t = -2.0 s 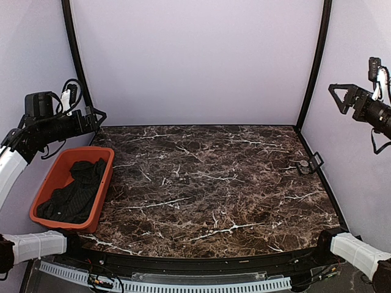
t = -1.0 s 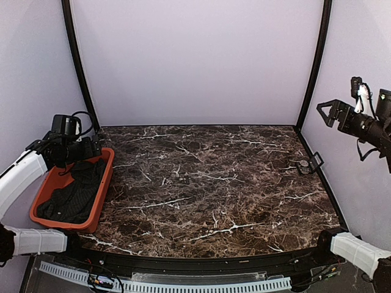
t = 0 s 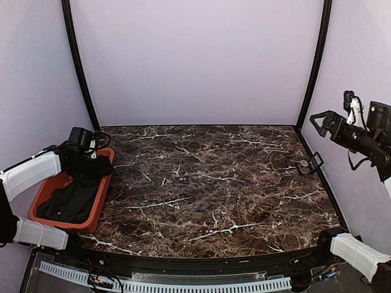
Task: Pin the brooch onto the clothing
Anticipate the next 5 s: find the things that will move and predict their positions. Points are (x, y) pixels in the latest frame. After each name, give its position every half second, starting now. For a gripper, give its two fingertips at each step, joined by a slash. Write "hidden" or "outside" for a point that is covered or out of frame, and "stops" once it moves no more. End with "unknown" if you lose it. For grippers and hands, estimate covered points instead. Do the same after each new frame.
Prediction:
robot's left gripper: (97, 173)/(113, 169) (103, 176)/(115, 174) (107, 181)/(112, 181) (109, 180)/(114, 180) (104, 178)/(116, 178) (81, 171)/(103, 165) (78, 199)/(98, 191) (81, 201)/(86, 198) (74, 201)/(76, 200) (56, 202)/(57, 201) (56, 194)/(57, 192)
robot's right gripper: (311, 117)/(327, 126) (308, 120)/(325, 129) (308, 119)/(324, 128) (306, 122)/(323, 131) (306, 125)/(323, 133) (305, 125)/(322, 133) (305, 126)/(321, 133) (303, 126)/(320, 134) (303, 126)/(320, 133) (301, 125)/(317, 133) (301, 124)/(316, 132)

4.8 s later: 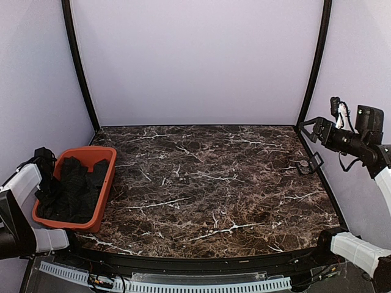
dark pinstriped shirt: (73, 192) (71, 187) (110, 156) (168, 162) (183, 193) (183, 193) (183, 193) (184, 193) (183, 191) (177, 186) (171, 186)
robot's left gripper: (52, 201)/(53, 200) (59, 159)/(61, 158) (114, 87)/(116, 86) (210, 136)/(216, 138) (185, 145)/(206, 149) (162, 170)/(181, 176) (170, 188)/(187, 203) (160, 203)/(179, 217) (165, 207)/(166, 207) (154, 162)/(155, 162) (157, 163)/(158, 164)
robot's right gripper: (300, 125)/(315, 133) (299, 123)/(314, 132) (300, 121)/(315, 129) (301, 121)/(317, 130) (279, 146)/(296, 151) (229, 211)/(245, 196) (227, 226)/(238, 208) (230, 227)/(242, 209) (238, 200)/(257, 182) (235, 208)/(253, 190) (216, 226)/(227, 203)

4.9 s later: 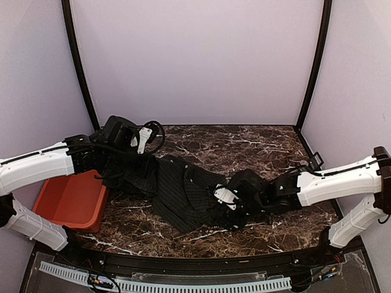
dark pinstriped shirt: (171, 186) (169, 186) (174, 198) (186, 200) (186, 199) (185, 197) (181, 191) (175, 186) (168, 186) (167, 186) (175, 172)
robot's left gripper: (157, 164)/(158, 164) (155, 162)/(156, 162) (146, 158)/(162, 164) (176, 179)/(192, 197) (198, 176)/(217, 196) (216, 180)/(229, 195) (214, 179)/(214, 180) (172, 136)/(172, 137) (166, 137)/(166, 137) (166, 141)/(167, 141) (156, 121)/(156, 121)
robot's right gripper: (217, 222)/(230, 199) (213, 217)/(216, 212) (232, 169)/(232, 169) (238, 160)/(238, 160) (241, 162)/(241, 162) (242, 161)/(243, 161) (244, 163)/(245, 163) (241, 170)/(261, 158) (222, 187)/(236, 172) (198, 196)/(212, 185) (221, 159)/(221, 159)

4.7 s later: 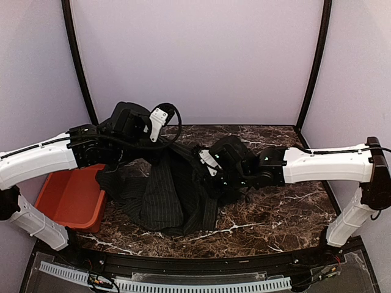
dark pinstriped shirt: (167, 186) (182, 158) (198, 131) (211, 122) (221, 128) (214, 154) (218, 132) (208, 143) (186, 193) stops
robot's left gripper: (166, 141)/(166, 142) (152, 66)/(152, 66) (152, 67)/(152, 67) (156, 51)/(156, 51) (156, 74)/(156, 74) (163, 102)/(163, 102) (174, 60)/(174, 60) (180, 153)/(180, 153) (173, 168)/(181, 194) (140, 156)/(160, 168) (138, 160)/(159, 170)
robot's right gripper: (202, 182)/(203, 182) (248, 89)/(248, 89) (274, 76)/(274, 76) (296, 46)/(296, 46) (300, 64)/(300, 64) (268, 103)/(268, 103) (276, 47)/(276, 47) (269, 140)/(270, 139) (260, 164)/(275, 144) (204, 150)/(221, 142) (190, 169)/(205, 163)

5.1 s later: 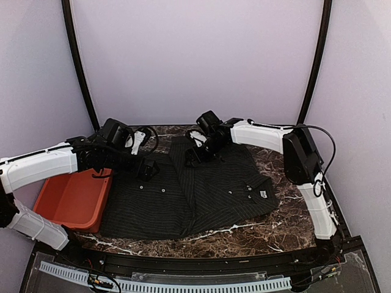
dark pinstriped shirt: (186, 193) (186, 193) (186, 193) (186, 193) (185, 193) (185, 193) (185, 193) (185, 193) (185, 193) (182, 183) (180, 172)
robot's left gripper: (137, 161)/(158, 170) (136, 161)/(156, 169) (136, 160)/(157, 167) (136, 160)/(156, 167) (133, 157)/(154, 162) (154, 124)/(175, 127) (198, 142)/(214, 149) (207, 146)/(222, 153) (209, 157)/(226, 167) (199, 153)/(217, 161) (165, 141)/(183, 138)
robot's right gripper: (186, 166)/(201, 161) (184, 166)/(196, 163) (184, 165)/(190, 165) (187, 163)/(187, 163) (227, 140)/(227, 140) (257, 192)/(257, 192) (276, 202)/(276, 202) (274, 198)/(274, 198) (273, 195)/(273, 195) (270, 188)/(270, 188) (278, 187)/(278, 187)

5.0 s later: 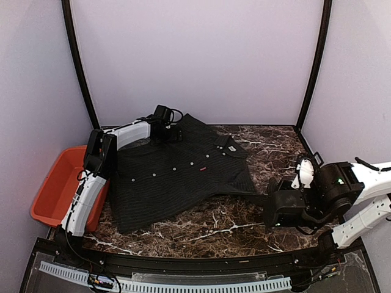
dark pinstriped shirt: (180, 172) (185, 175) (190, 177) (192, 178) (192, 178) (192, 178) (192, 178) (192, 179) (192, 179) (196, 178) (200, 177)
robot's left gripper: (165, 141)/(183, 138) (171, 145)/(188, 139) (159, 124)/(178, 117) (134, 134)/(154, 128) (109, 141)/(129, 135) (106, 140)/(126, 133) (107, 143)/(127, 136) (109, 145)/(129, 138) (96, 145)/(116, 137) (94, 146)/(113, 137) (94, 145)/(113, 136)
robot's right gripper: (278, 187)/(278, 187) (296, 175)/(297, 176) (291, 165)/(294, 167) (240, 149)/(258, 153) (156, 185)/(161, 184) (169, 209)/(177, 209) (206, 217)/(216, 216) (179, 195)/(192, 189) (145, 214)/(160, 195) (151, 218)/(161, 203) (176, 210)/(176, 210)

